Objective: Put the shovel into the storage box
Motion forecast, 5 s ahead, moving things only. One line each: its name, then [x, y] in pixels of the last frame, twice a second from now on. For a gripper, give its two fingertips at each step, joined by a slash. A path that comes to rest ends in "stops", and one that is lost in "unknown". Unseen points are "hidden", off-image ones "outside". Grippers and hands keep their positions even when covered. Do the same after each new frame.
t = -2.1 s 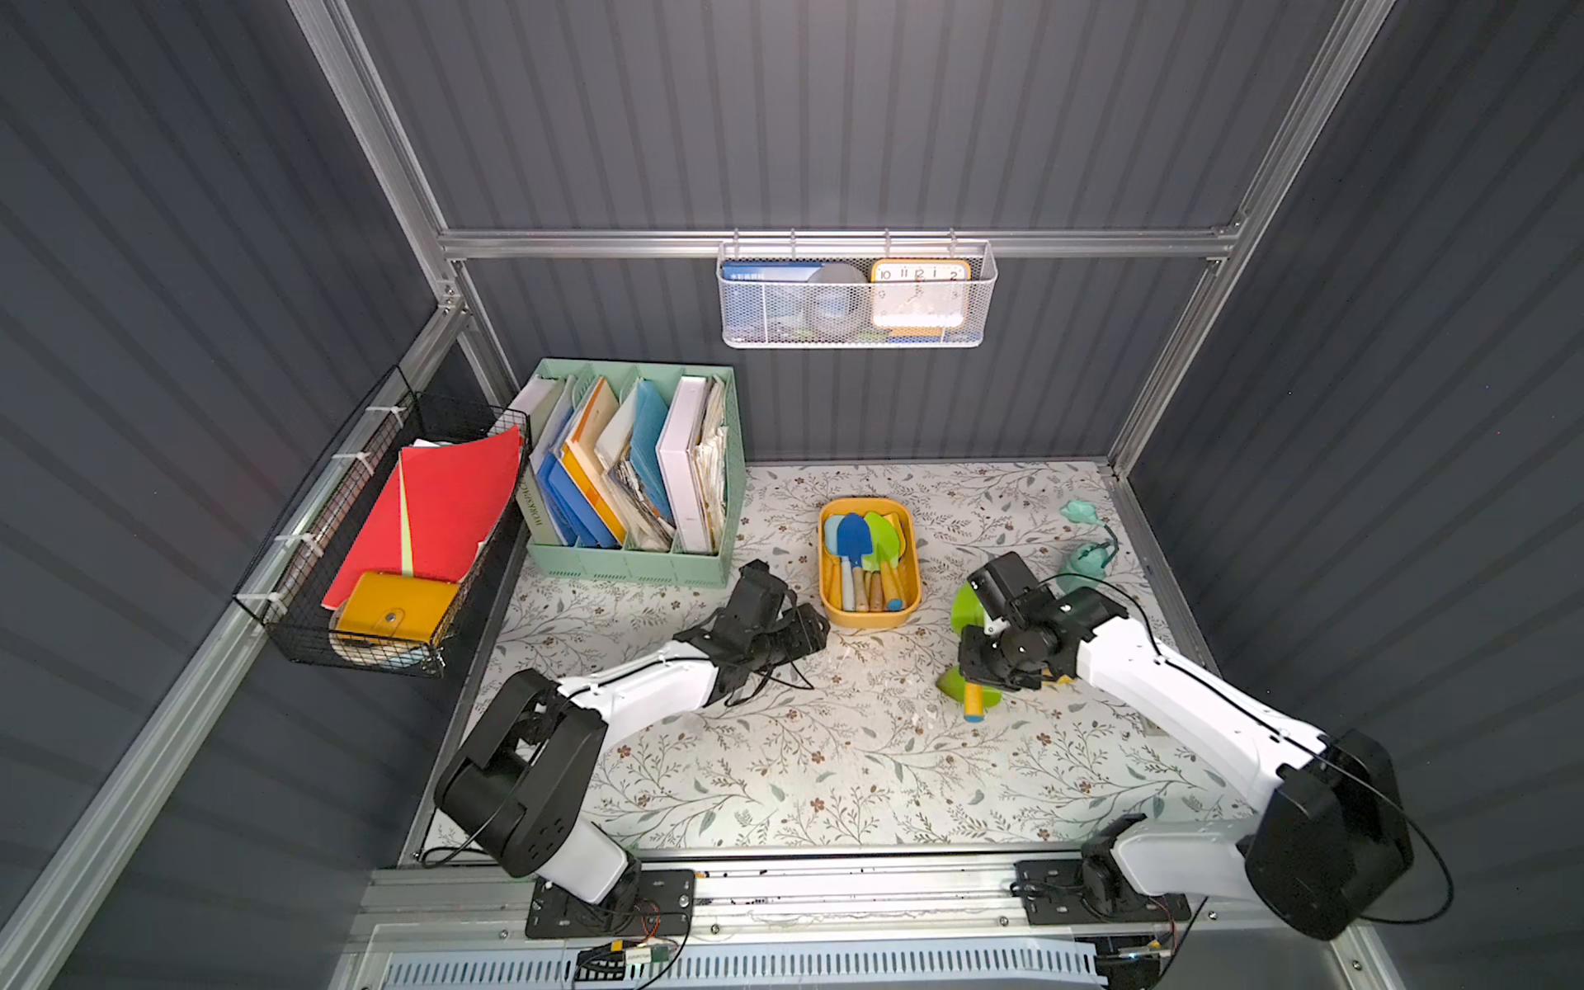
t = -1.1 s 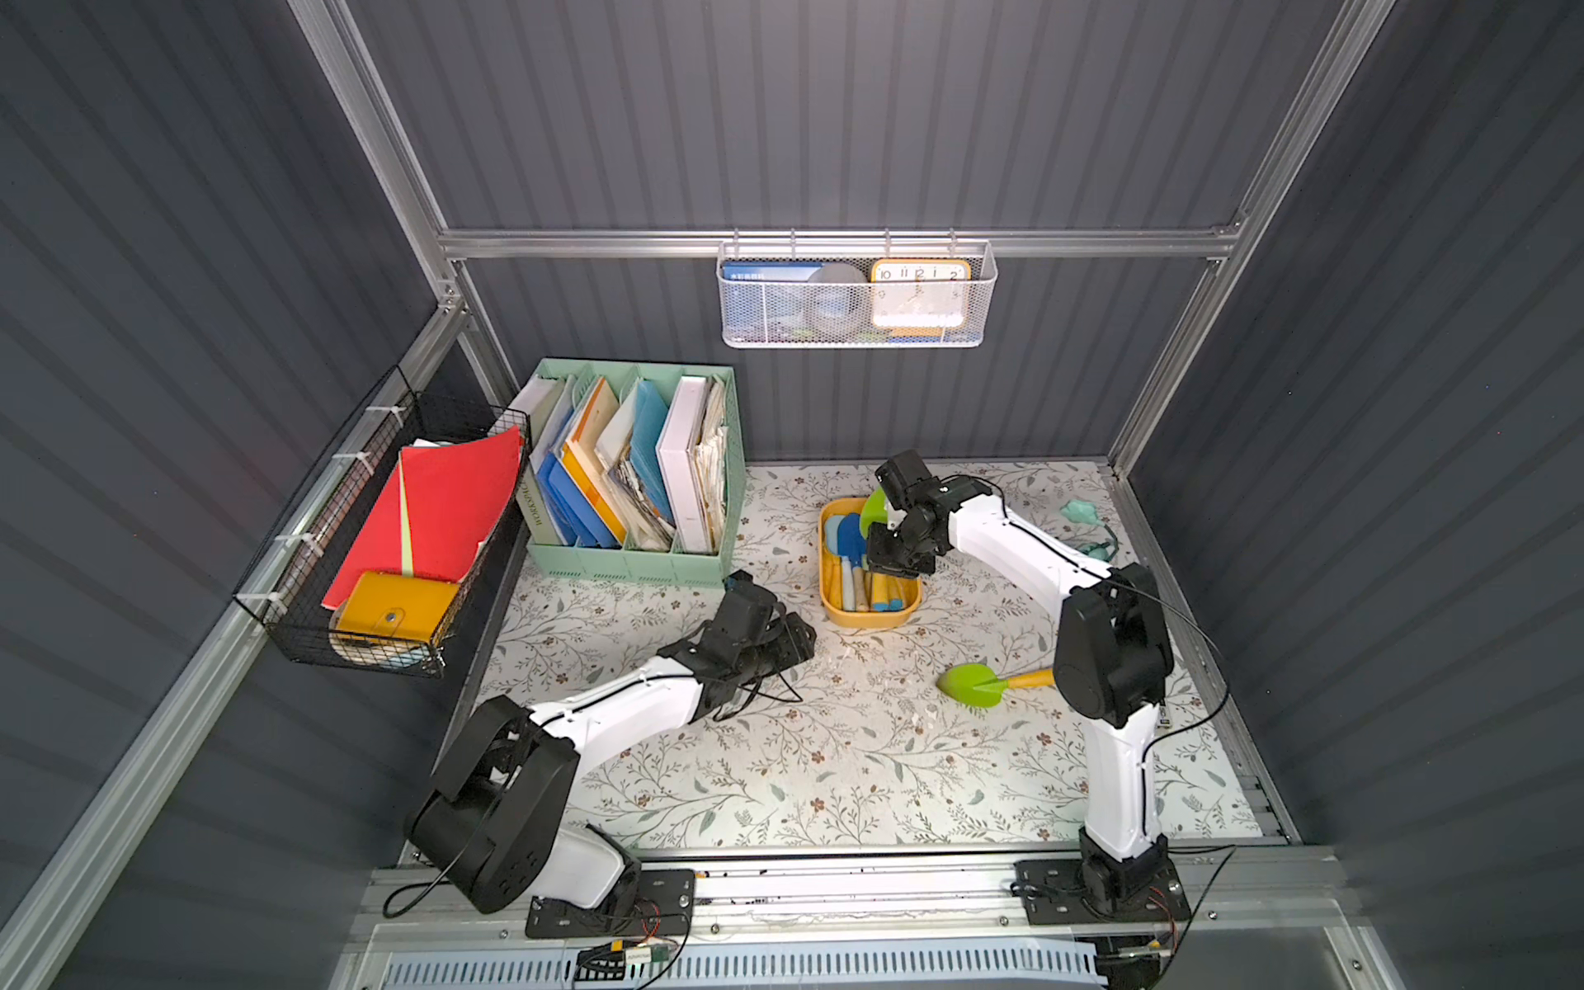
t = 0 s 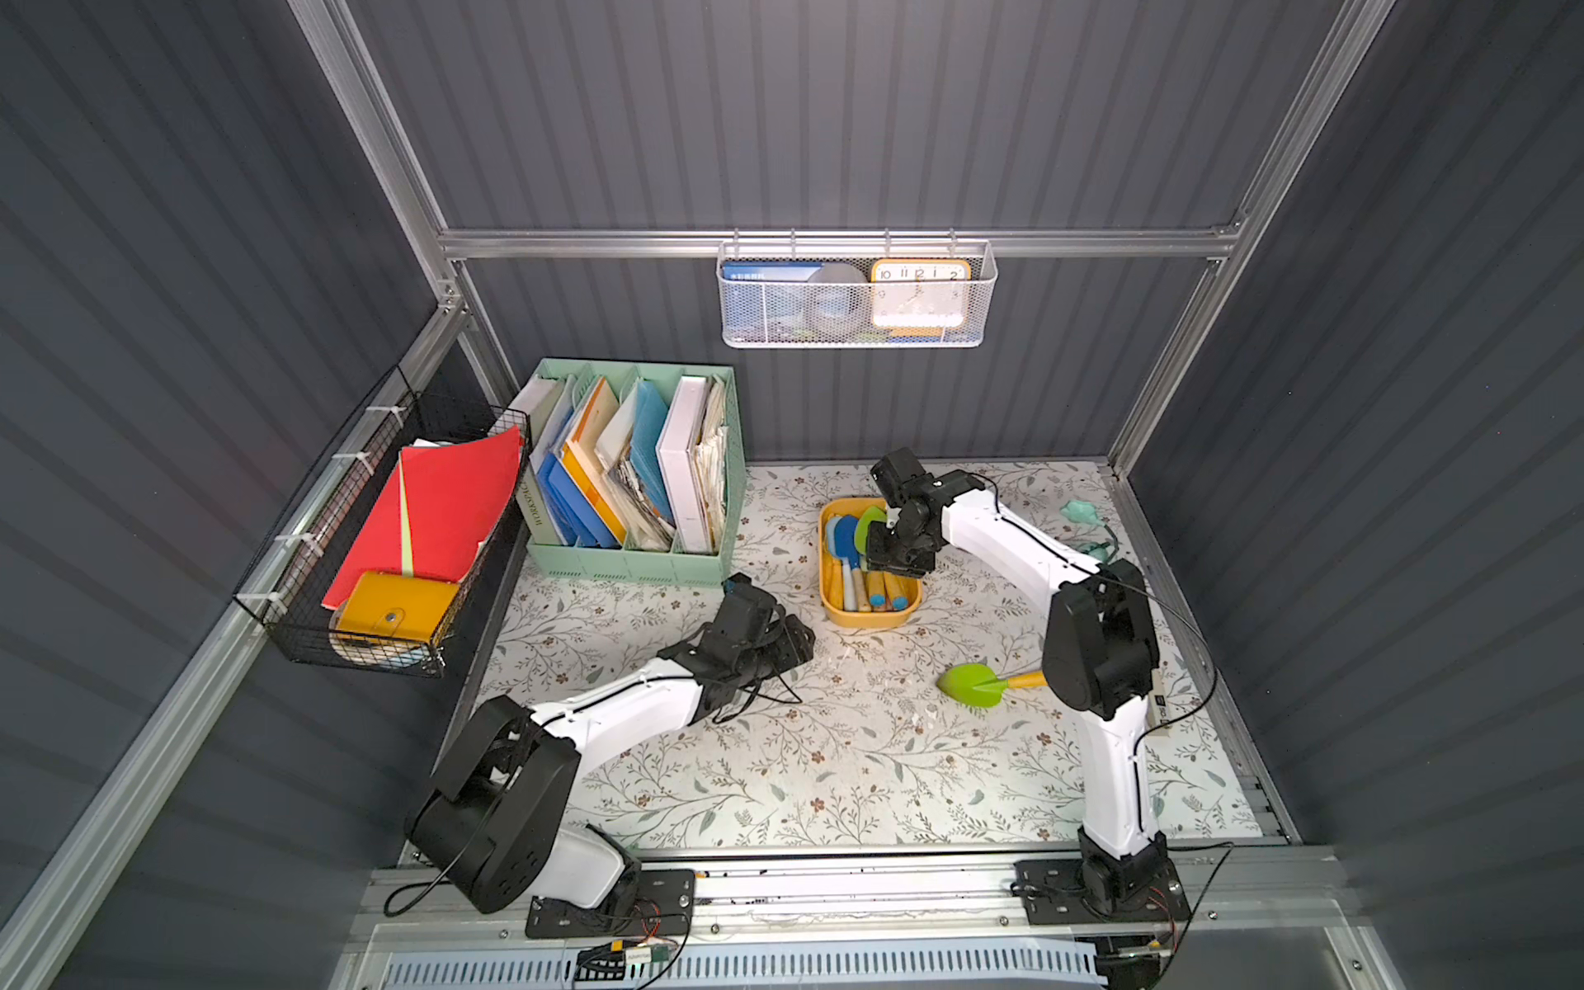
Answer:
robot's right gripper: [868, 568]/[891, 571] [883, 581]/[919, 584] [920, 606]/[979, 606] [983, 622]/[1043, 638] [989, 640]/[1046, 661] [985, 661]/[1039, 687] [967, 697]/[1017, 718] [971, 714]/[1018, 728] [973, 731]/[1014, 740] [978, 739]/[1009, 746] [985, 734]/[1001, 737]

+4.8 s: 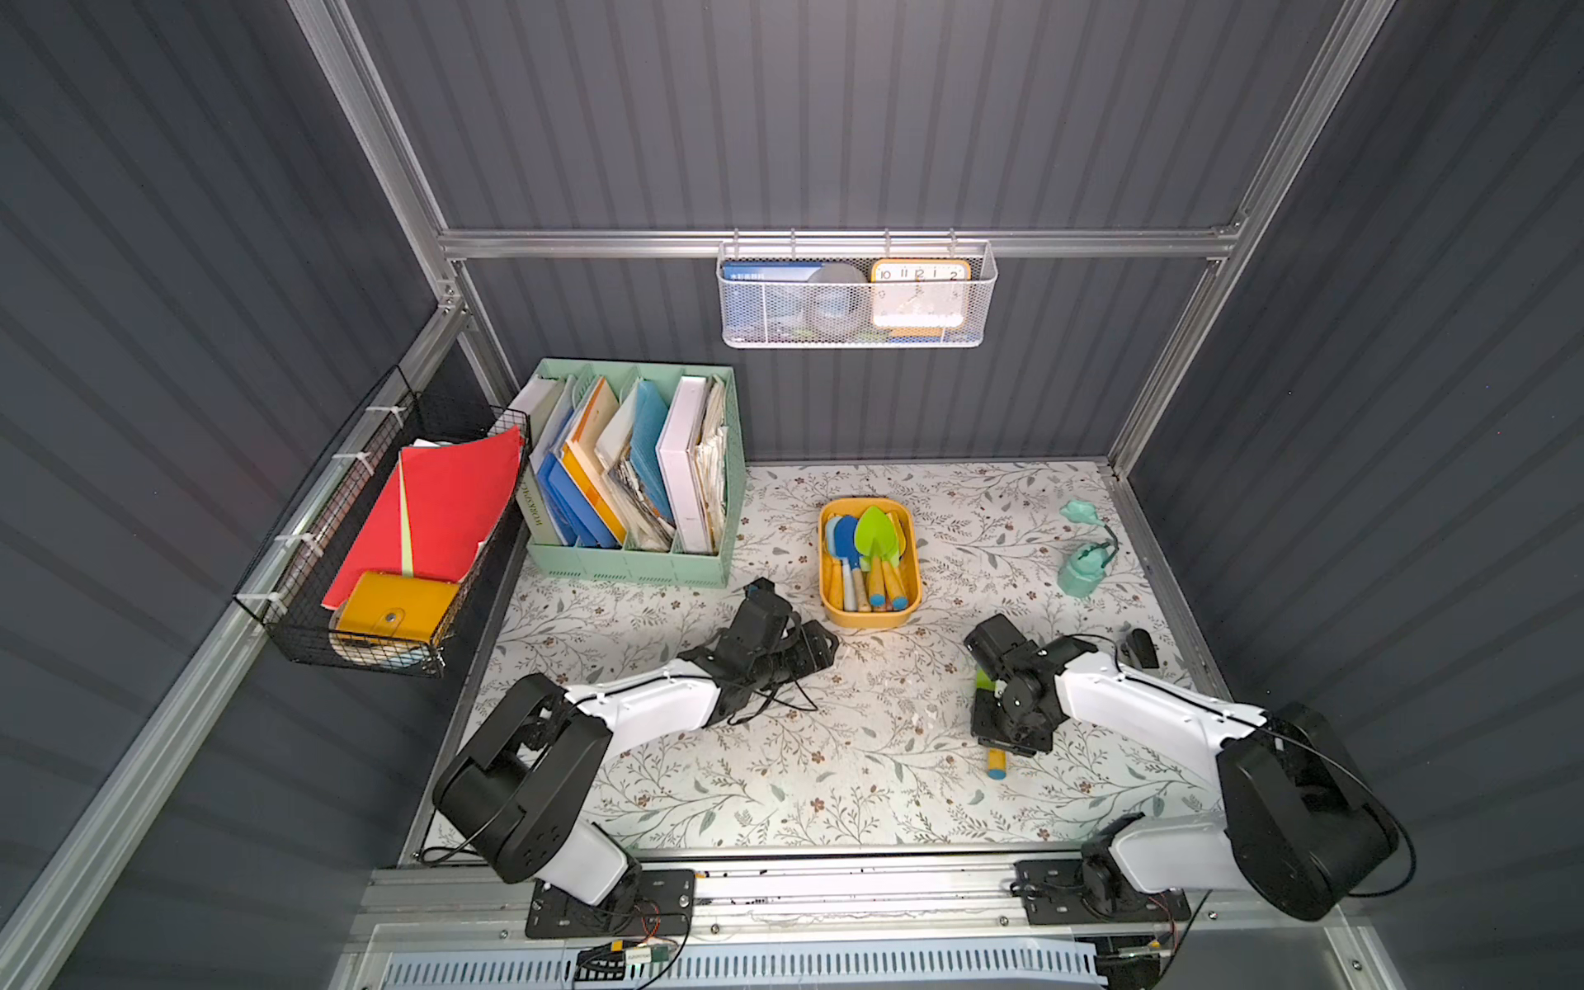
green shovel with yellow handle: [993, 708] [974, 658] [926, 588] [870, 558] [844, 559] stops
robot's left gripper: [803, 657]/[837, 643] [801, 654]/[835, 639] [794, 657]/[829, 640] [785, 659]/[821, 641] [782, 665]/[817, 646] [781, 667]/[816, 649] [760, 665]/[809, 642] [676, 614]/[735, 591] [555, 617]/[617, 588] [565, 619]/[621, 591] [581, 603]/[637, 581]
robot's right gripper: [986, 740]/[1002, 744] [972, 690]/[987, 694] [919, 606]/[933, 608] [852, 578]/[864, 580] [832, 577]/[847, 581] [832, 577]/[858, 583] [845, 586]/[888, 593] [891, 606]/[948, 606] [997, 596]/[1063, 605] [1039, 605]/[1104, 620] [1028, 602]/[1089, 612]

